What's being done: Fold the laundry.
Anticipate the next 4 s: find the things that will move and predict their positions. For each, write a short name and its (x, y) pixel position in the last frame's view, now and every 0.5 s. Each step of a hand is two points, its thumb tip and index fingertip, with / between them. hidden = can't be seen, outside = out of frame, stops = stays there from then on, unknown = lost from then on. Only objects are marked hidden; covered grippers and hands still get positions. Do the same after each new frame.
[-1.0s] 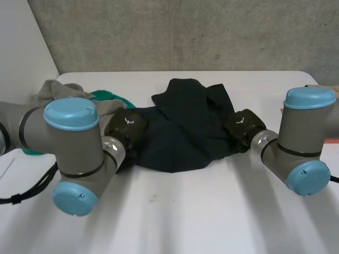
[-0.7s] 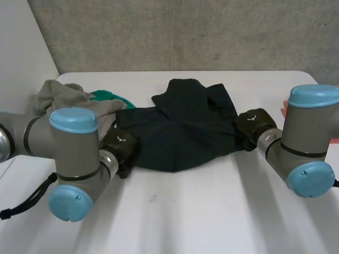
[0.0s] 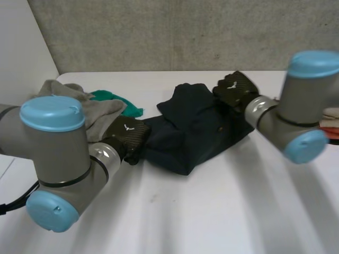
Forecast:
dark navy shorts: (192, 129) (193, 126) (189, 124) (181, 117) (182, 95) (181, 115) (174, 134) (172, 137) (169, 132)
left black robot hand: (138, 154)/(145, 145) (130, 137)/(137, 129) (128, 132)/(134, 124) (124, 115)/(130, 108) outside (105, 51)/(110, 42) (103, 68)/(108, 25) (126, 159)/(136, 121) (128, 178)/(137, 160)
right black robot hand: (225, 107)/(217, 99) (248, 107)/(236, 60) (250, 158)/(235, 135) (246, 120)/(238, 109) outside (244, 62)/(237, 53) (240, 102)/(231, 66) (234, 157)/(221, 125) (227, 164)/(216, 147)

